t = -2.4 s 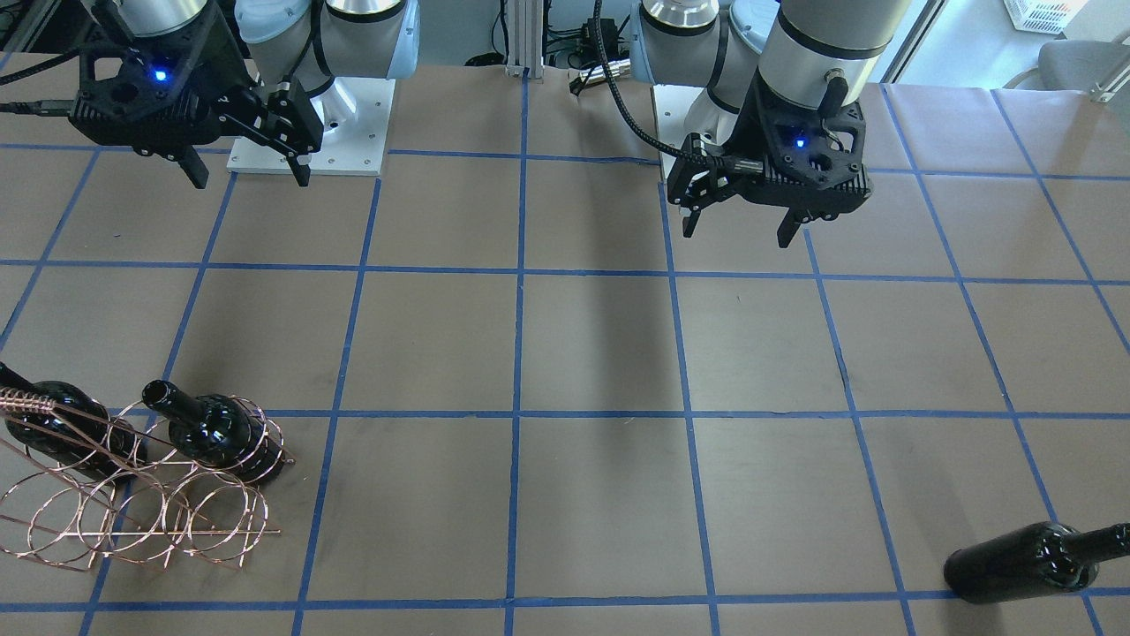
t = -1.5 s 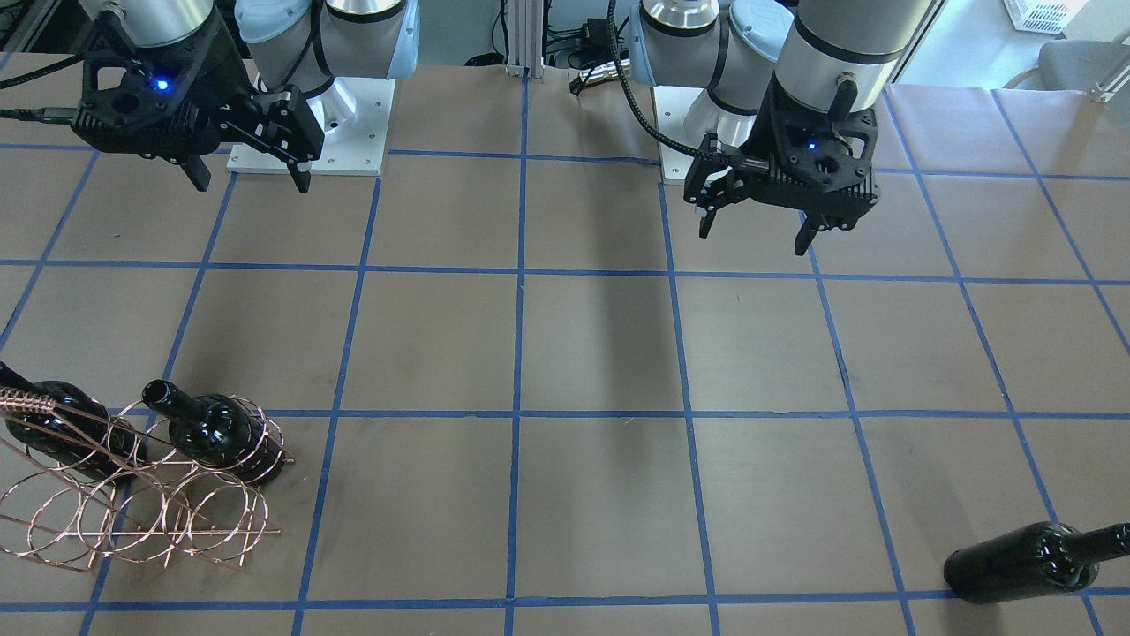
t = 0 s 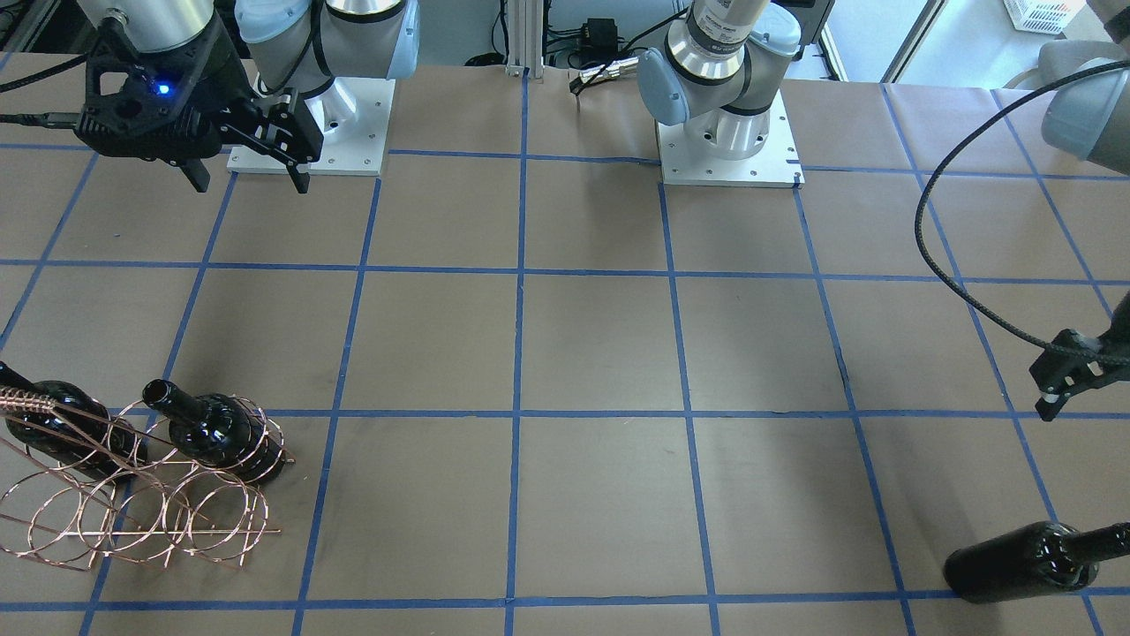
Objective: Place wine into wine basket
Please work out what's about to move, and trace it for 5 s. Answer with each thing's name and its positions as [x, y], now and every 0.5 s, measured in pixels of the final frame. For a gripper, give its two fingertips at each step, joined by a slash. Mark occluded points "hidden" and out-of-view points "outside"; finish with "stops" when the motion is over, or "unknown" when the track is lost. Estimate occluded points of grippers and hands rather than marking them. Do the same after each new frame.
dark wine bottle: [1035, 560] [1035, 560] [1035, 560] [1035, 560] [1035, 560] [1035, 560] [1037, 559] [1042, 557] [1047, 555] [928, 497] [805, 438]
robot's left gripper: outside/[1044, 412] outside/[1041, 460] outside/[1059, 489] outside/[1077, 522] outside/[1074, 541] outside/[1079, 544] outside/[1089, 550] [1128, 557]/[1094, 552] outside/[1110, 545] [1059, 501]/[1026, 495] [861, 420]/[828, 417]

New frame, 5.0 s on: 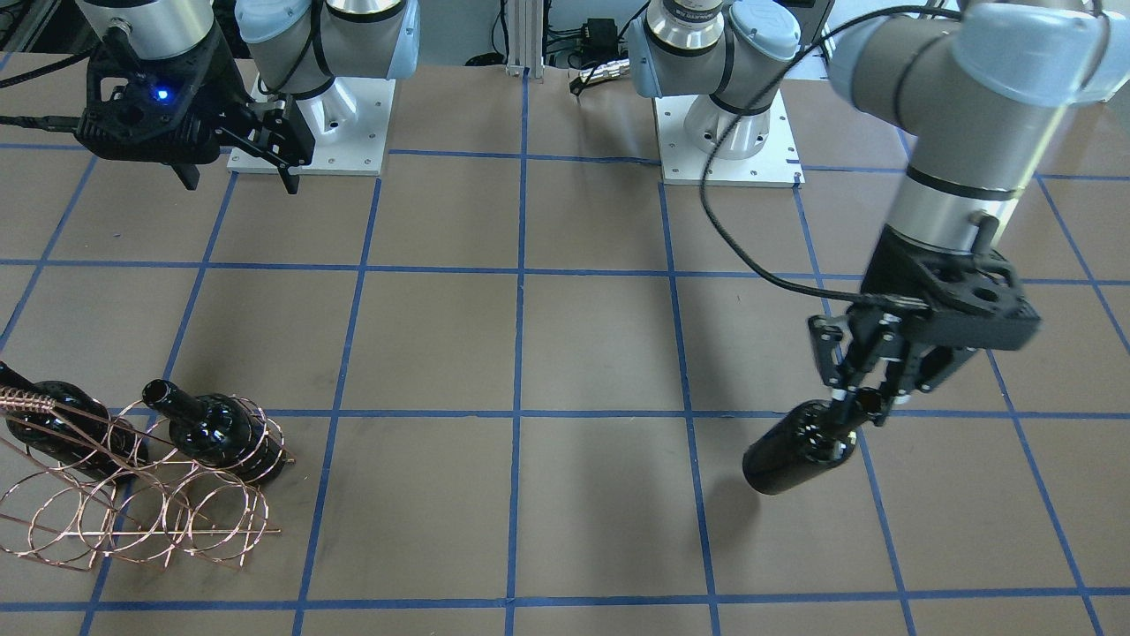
dark wine bottle: [809, 440] [699, 387] [598, 338] [615, 349] [609, 369] [604, 382] [606, 375] [608, 369] stops
robot's left gripper: [869, 422]/[835, 419] [688, 335]/[656, 336] [626, 300]/[597, 303] [631, 305]/[603, 308] [641, 344]/[612, 347] [629, 347]/[600, 349] [630, 340]/[602, 342] [632, 332]/[604, 334] [632, 333]/[604, 335] [640, 333]/[599, 336] [651, 326]/[587, 331]

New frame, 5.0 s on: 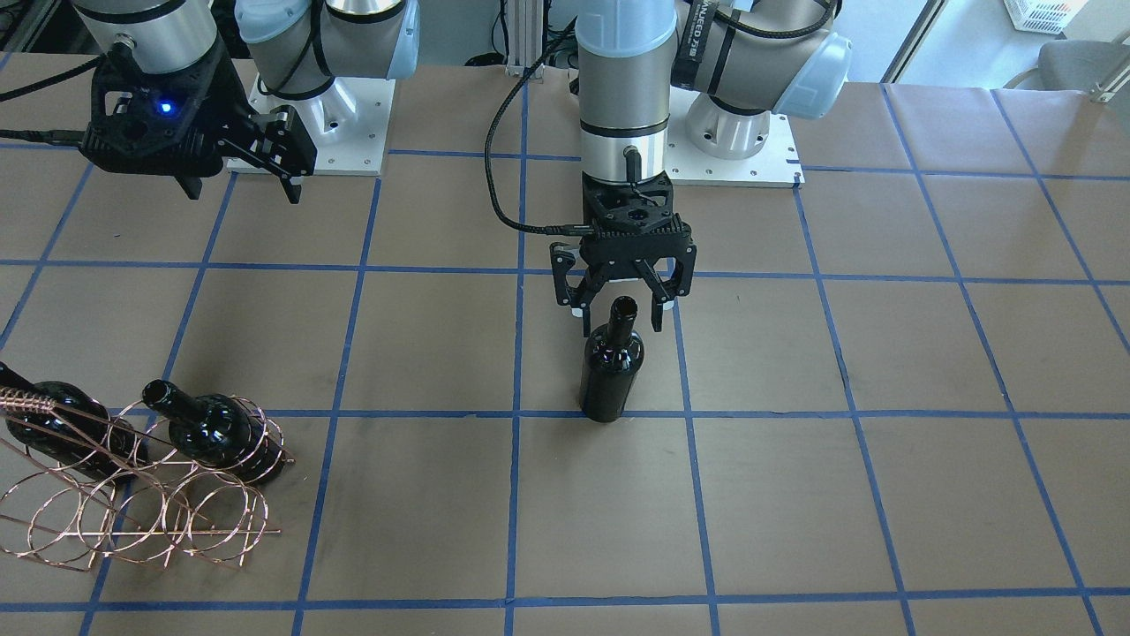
dark wine bottle: [611, 366] [611, 366] [611, 366] [611, 366] [611, 366] [611, 366] [611, 366] [611, 366] [611, 366] [611, 366] [584, 361]
robot's left gripper: [650, 327]/[587, 332] [690, 293]/[605, 300] [835, 279]/[749, 279] [890, 253]/[802, 250] [933, 253]/[846, 252] [937, 246]/[853, 247] [928, 247]/[846, 249] stops
robot's right gripper: [293, 198]/[200, 193] [293, 198]/[200, 194] [295, 218]/[198, 217] [416, 252]/[319, 249] [569, 280]/[481, 274] [636, 289]/[554, 282] [656, 307]/[577, 300] [653, 327]/[582, 321] [648, 331]/[583, 326] [636, 333]/[597, 329] [633, 331]/[606, 329]

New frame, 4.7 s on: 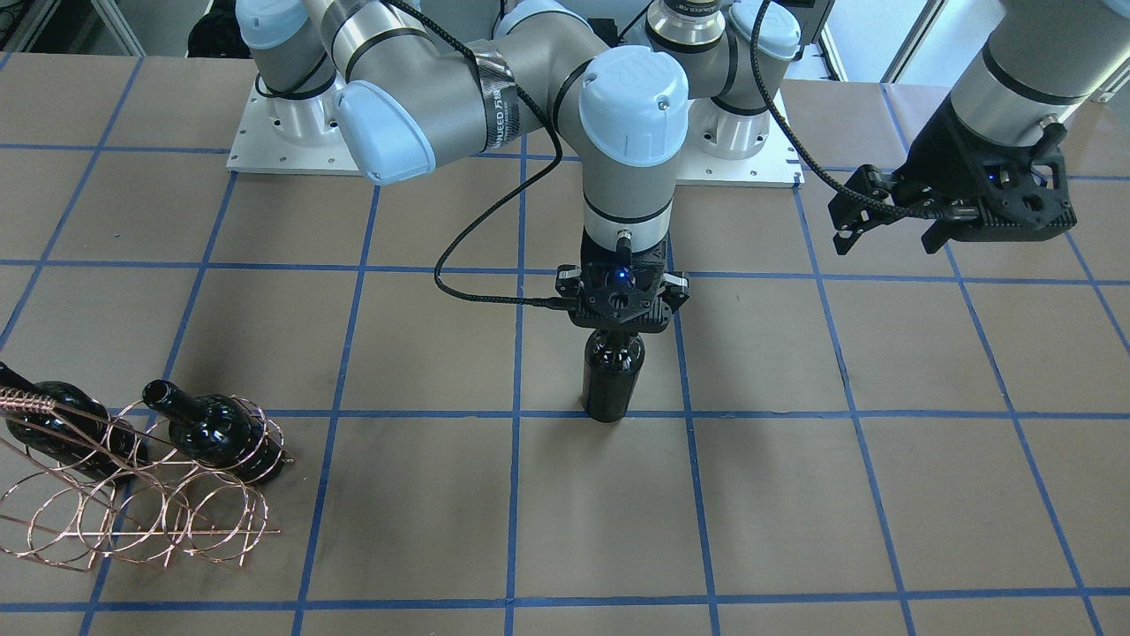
dark wine bottle: [611, 366] [566, 358] [521, 349] [475, 341] [336, 305] [193, 269] [107, 271] [81, 300] [90, 344] [99, 383] [110, 391]
robot's left gripper: [920, 248]/[839, 249] [920, 248]/[839, 249] [920, 249]/[840, 250] [920, 251]/[839, 252] [901, 244]/[821, 250] [795, 223]/[713, 232] [750, 215]/[665, 220] [754, 212]/[669, 216] [768, 214]/[682, 218] stops
robot's right gripper: [631, 332]/[604, 330] [634, 330]/[607, 329] [590, 322]/[561, 323] [492, 299]/[461, 302] [313, 255]/[277, 260] [188, 201]/[147, 206] [68, 190]/[23, 199] [46, 241]/[2, 252] [46, 307]/[3, 319] [62, 326]/[20, 338] [61, 338]/[21, 351]

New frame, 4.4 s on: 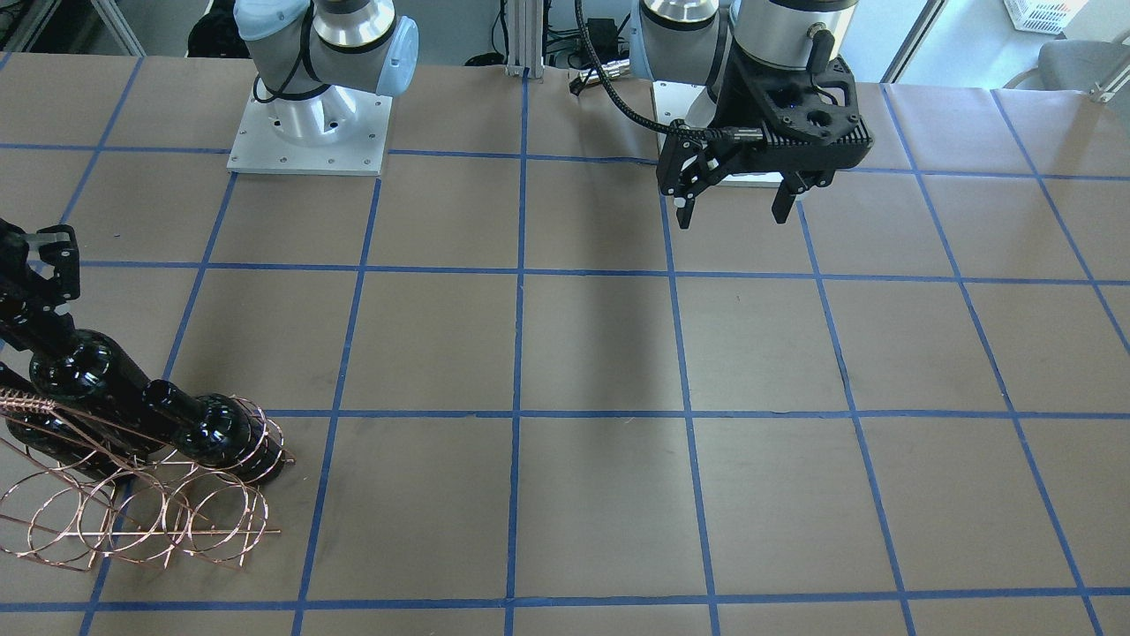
dark wine bottle: [97, 382] [108, 390] [119, 398] [127, 402] [133, 406] [138, 410] stops
robot's left gripper: [771, 219]/[684, 223] [771, 219]/[684, 224] [771, 219]/[684, 224] [771, 219]/[684, 224] [769, 220]/[683, 224] [768, 220]/[682, 224] [764, 226]/[679, 230] [773, 214]/[686, 218] [805, 217]/[719, 220] [786, 221]/[702, 219] [802, 228]/[716, 229]
robot's right gripper: [59, 325]/[18, 338] [61, 336]/[21, 348] [70, 352]/[31, 364] [78, 363]/[40, 375] [93, 372]/[57, 384] [97, 382]/[61, 394] [102, 386]/[67, 398] [110, 388]/[76, 399] [110, 385]/[70, 398] [110, 346]/[21, 370] [114, 234]/[1, 238]

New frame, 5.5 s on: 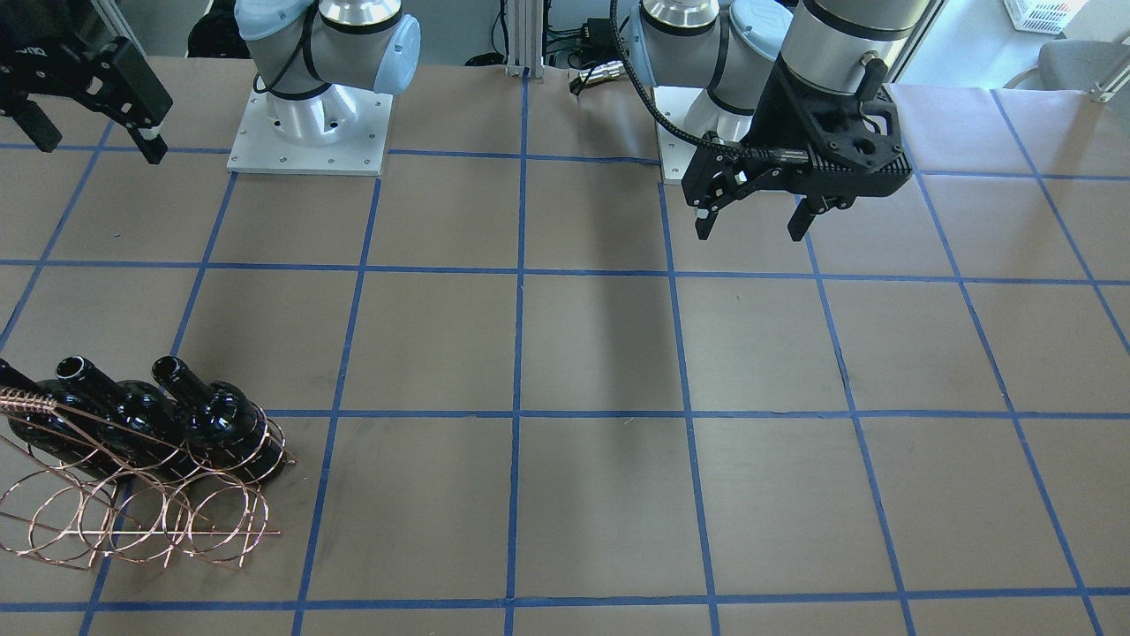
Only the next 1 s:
robot's right gripper: [154, 159]/[54, 146] [216, 157]/[119, 145] [228, 163]/[132, 152]

